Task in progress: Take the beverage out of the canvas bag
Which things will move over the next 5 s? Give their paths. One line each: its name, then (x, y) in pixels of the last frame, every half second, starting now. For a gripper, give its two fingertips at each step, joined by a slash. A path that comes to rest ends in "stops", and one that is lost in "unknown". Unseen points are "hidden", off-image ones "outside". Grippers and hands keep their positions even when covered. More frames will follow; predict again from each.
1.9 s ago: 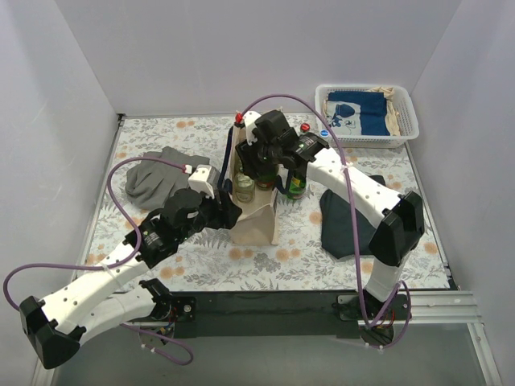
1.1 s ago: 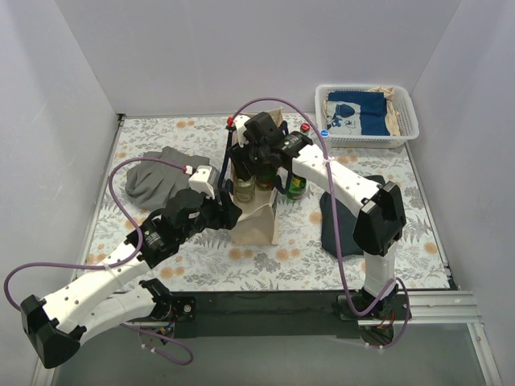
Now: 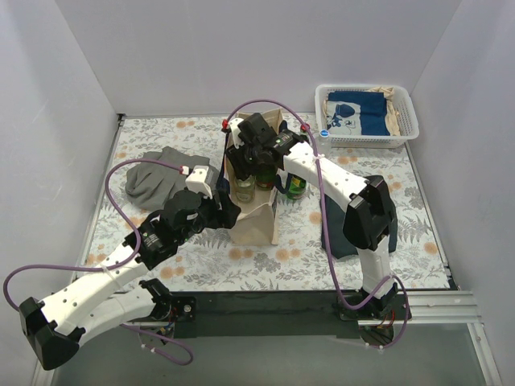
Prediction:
clear glass bottle: (245, 185) (245, 185) (245, 185) (245, 185) (245, 185) (246, 185) (249, 184) (252, 180) (251, 176) (254, 175) (259, 172)
robot's right gripper: (237, 177)/(246, 170) (240, 176)/(246, 171) (240, 175)/(246, 171) (239, 176)/(247, 170) (240, 175)/(246, 170) (240, 174)/(246, 169) (244, 175)/(250, 170) (248, 169)/(255, 164) (247, 167)/(254, 162) (250, 161)/(256, 157) (255, 158)/(262, 153)

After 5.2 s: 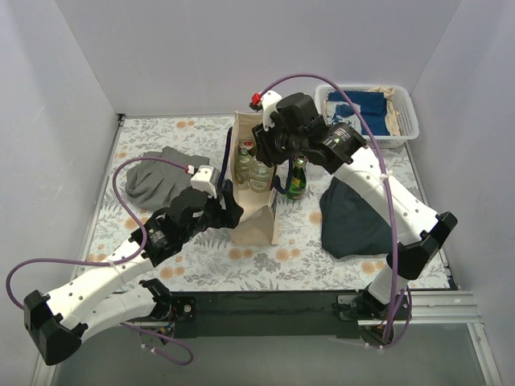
clear glass bottle: (261, 170) (266, 160) (277, 148) (297, 147) (319, 151) (333, 161) (328, 173) (320, 176) stops
robot's right gripper: (257, 156)/(264, 150) (264, 140)/(271, 135) (276, 128)/(284, 123) (291, 121)/(301, 116) (317, 127)/(327, 124) (332, 141)/(341, 140) (328, 157)/(337, 156) (322, 158)/(330, 157) (319, 163)/(326, 162) (317, 162)/(325, 161) (312, 155)/(325, 153)

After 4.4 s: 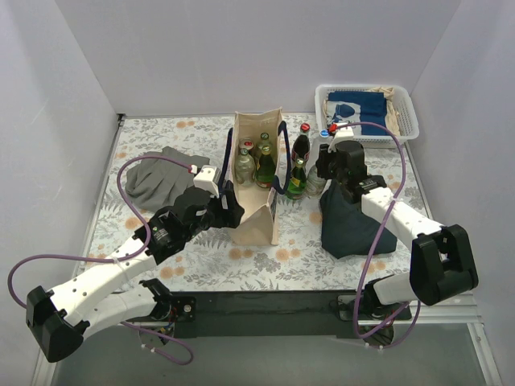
robot's left gripper: (222, 206)/(243, 209) (222, 206)/(243, 209) (221, 206)/(243, 209) (221, 207)/(243, 210) (221, 207)/(243, 210) (221, 206)/(242, 209) (221, 206)/(242, 209) (221, 206)/(243, 209) (224, 207)/(245, 211) (231, 210)/(251, 216) (213, 201)/(236, 206)
robot's right gripper: (317, 161)/(325, 161) (312, 155)/(325, 154) (316, 146)/(330, 144) (307, 151)/(322, 149) (288, 148)/(301, 143) (267, 152)/(282, 144) (262, 150)/(279, 140) (255, 149)/(271, 138) (248, 157)/(264, 145) (256, 157)/(271, 149) (260, 153)/(275, 146)

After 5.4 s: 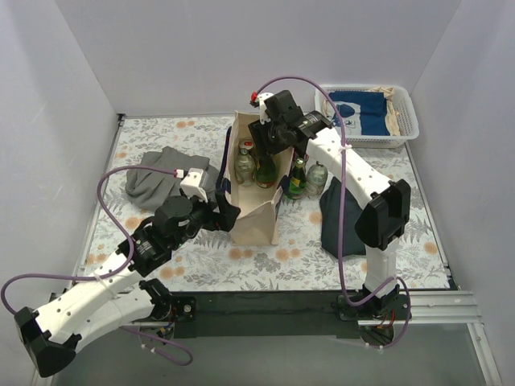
robot's right gripper: (258, 153)/(272, 146) (259, 154)/(270, 149) (260, 154)/(271, 149) (261, 154)/(271, 150) (260, 154)/(269, 150) (262, 154)/(269, 150) (261, 154)/(268, 151) (262, 153)/(269, 150) (262, 149)/(269, 146) (263, 143)/(270, 139) (270, 143)/(278, 139)

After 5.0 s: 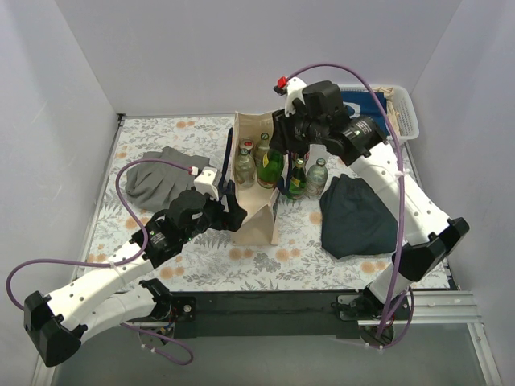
green glass bottle: (272, 164) (266, 172) (247, 190) (245, 189) (246, 184) (244, 185) (241, 186) (239, 188) stops
grey cloth: (169, 179) (169, 179) (169, 179) (169, 179) (169, 179) (171, 180) (175, 184) stops
robot's left gripper: (224, 206)/(246, 212) (224, 206)/(246, 211) (224, 206)/(246, 212) (224, 206)/(246, 212) (220, 205)/(243, 209) (218, 192)/(243, 196) (212, 150)/(244, 150) (209, 135)/(241, 131) (215, 141)/(245, 135) (200, 140)/(228, 130) (199, 138)/(226, 128)
robot's right gripper: (270, 143)/(278, 139) (279, 137)/(287, 132) (303, 111)/(303, 111) (286, 122)/(286, 122) (261, 148)/(261, 148) (256, 166)/(259, 164) (247, 164)/(254, 159) (243, 150)/(251, 148) (249, 159)/(257, 158) (252, 154)/(260, 152) (248, 157)/(258, 155)

